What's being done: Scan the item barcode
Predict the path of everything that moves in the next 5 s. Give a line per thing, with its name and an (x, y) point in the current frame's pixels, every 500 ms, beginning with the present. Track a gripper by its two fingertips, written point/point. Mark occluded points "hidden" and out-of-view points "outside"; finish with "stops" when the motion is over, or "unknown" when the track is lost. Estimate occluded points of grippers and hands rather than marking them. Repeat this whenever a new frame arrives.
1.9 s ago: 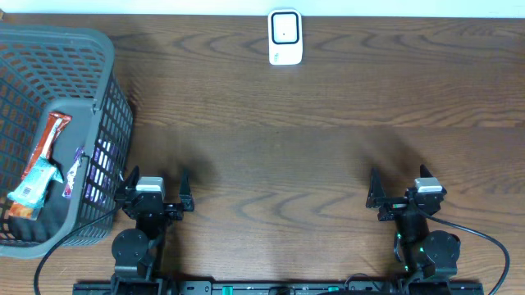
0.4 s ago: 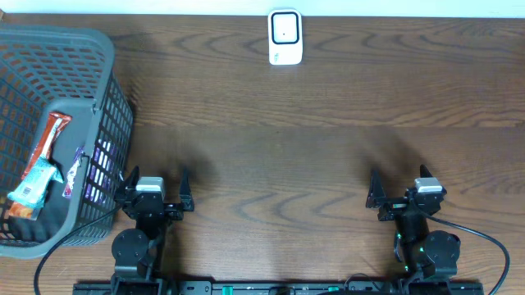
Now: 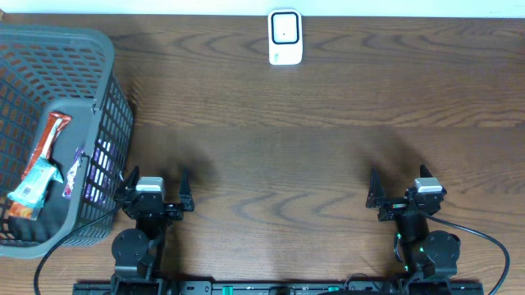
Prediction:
robot's left gripper: (138, 168)/(183, 169) (138, 168)/(183, 169) (138, 168)/(183, 169) (138, 168)/(183, 169) (147, 156)/(193, 164) (105, 101)/(167, 113) outside/(59, 25) outside/(36, 114) (44, 171)/(86, 152) (73, 178)/(98, 166) (68, 167)/(102, 146)

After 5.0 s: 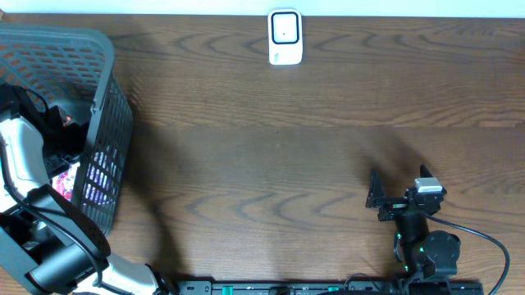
purple square packet: (82, 179) (82, 182) (74, 168) (39, 108) (98, 70) (198, 84) (298, 99) (325, 102) stops
robot's left gripper: (68, 166)/(101, 147) (72, 176)/(103, 150) (85, 167)/(86, 166) outside (187, 43)/(190, 43) (241, 79)/(276, 79) (226, 109)/(264, 100) (224, 115)/(262, 106) (224, 117)/(261, 107) (224, 116)/(262, 107) (203, 108)/(240, 93)

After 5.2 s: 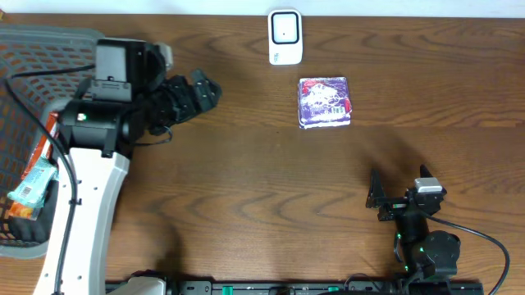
grey plastic basket: (56, 138) (56, 138) (56, 138) (56, 138) (56, 138) (56, 138) (56, 138) (50, 137) (39, 135) (29, 133) (34, 133)
robot's left gripper: (182, 109)/(218, 89) (167, 113)/(202, 90) (143, 113)/(181, 89) (140, 123)/(178, 99) (140, 125)/(178, 101) (140, 125)/(178, 101) (140, 131)/(179, 106) (104, 118)/(143, 91) (43, 90)/(77, 57) (23, 87)/(62, 52) outside

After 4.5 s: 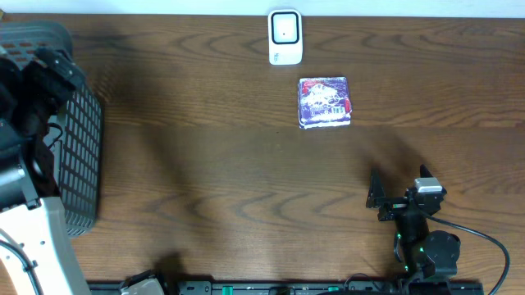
teal packet: hidden hidden hidden (34, 180) (52, 175) (52, 175) (52, 175) (52, 175) hidden hidden (48, 43)
grey plastic basket: (29, 133) (34, 133) (40, 133) (46, 134) (65, 134) stops
robot's left gripper: (23, 87)/(62, 52) outside outside/(13, 122) (61, 141)/(81, 122) (41, 126)/(70, 104) (23, 171)/(47, 143) (48, 179)/(61, 143) (64, 181)/(61, 144) (62, 183)/(59, 155) (44, 152)/(44, 150) (74, 48)/(75, 47)

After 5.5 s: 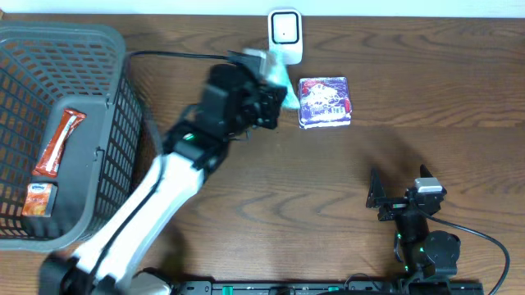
teal packet: (276, 78) (284, 113) stops
red snack bar: (59, 143) (59, 143) hidden (59, 143) (60, 142) (65, 141) (129, 70) (262, 66) (276, 105) (290, 144) (293, 152)
robot's left gripper: (275, 87)/(284, 88) (248, 81)/(273, 84) (17, 100)/(56, 76) (23, 109)/(63, 106) (37, 136)/(72, 135) (64, 133)/(65, 133) (22, 39)/(24, 39) (263, 56)/(264, 56) (253, 58)/(274, 60) (7, 105)/(45, 95) (27, 165)/(58, 164)

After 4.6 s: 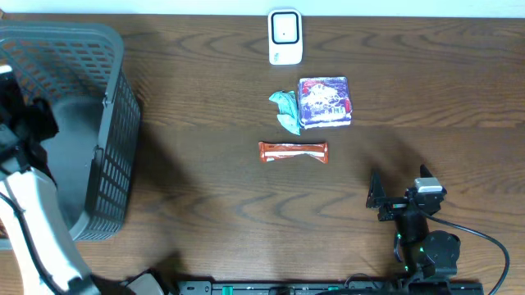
small orange box: hidden hidden hidden hidden hidden (254, 85) (261, 114) stops
robot's left gripper: (0, 117)/(38, 108) (31, 174)/(62, 173) (27, 193)/(54, 190) (47, 167)/(50, 166) (53, 6)/(57, 6) (253, 67)/(261, 70) (231, 69)/(263, 78) (221, 88)/(254, 92) stops
robot's right gripper: (376, 169)/(420, 166) (376, 169)/(420, 166) (376, 169)/(420, 166) (376, 169)/(420, 166) (376, 169)/(420, 166) (376, 169)/(420, 166) (377, 168)/(422, 166) (395, 161)/(450, 154) (374, 89)/(425, 66) (342, 99)/(376, 100) (342, 85)/(373, 89)

